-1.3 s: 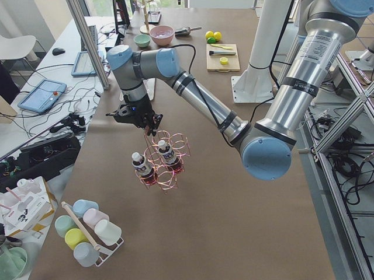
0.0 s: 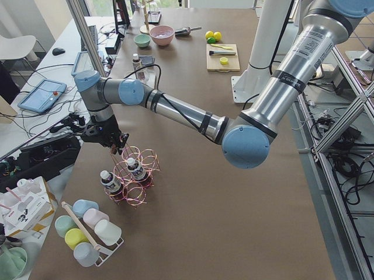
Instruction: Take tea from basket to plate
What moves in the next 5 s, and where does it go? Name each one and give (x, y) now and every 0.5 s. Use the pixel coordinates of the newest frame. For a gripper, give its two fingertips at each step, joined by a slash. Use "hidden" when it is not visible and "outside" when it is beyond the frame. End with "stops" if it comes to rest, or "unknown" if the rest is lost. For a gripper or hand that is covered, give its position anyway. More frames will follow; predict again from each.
copper wire basket: (134, 176) (131, 166) (131, 163) (135, 169) stops
tea bottle with white cap: (112, 185) (111, 176) (112, 173) (116, 178) (118, 179) (119, 180) stops
tea bottle with white cap: (138, 172) (136, 162) (137, 159) (140, 164) stops
robot's left gripper: (120, 153)/(116, 152) (119, 147)/(114, 147) (120, 146)/(116, 146) (122, 148)/(118, 148) (123, 149)/(118, 148) (129, 147)/(114, 146) (133, 138)/(113, 137) (142, 118)/(122, 117) (155, 119)/(134, 122) (162, 132)/(140, 138) (170, 153)/(148, 162)

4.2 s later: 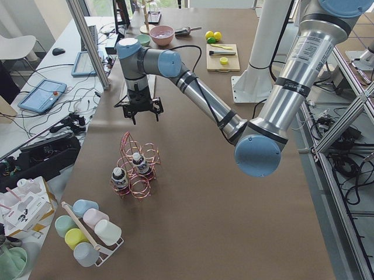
robot's left gripper: (158, 123)/(137, 127) (164, 140)/(142, 146) (175, 160)/(152, 168) (186, 170)/(163, 169) (191, 173)/(171, 163) (185, 186)/(179, 166) (175, 207)/(177, 184) (170, 215)/(174, 192) stops

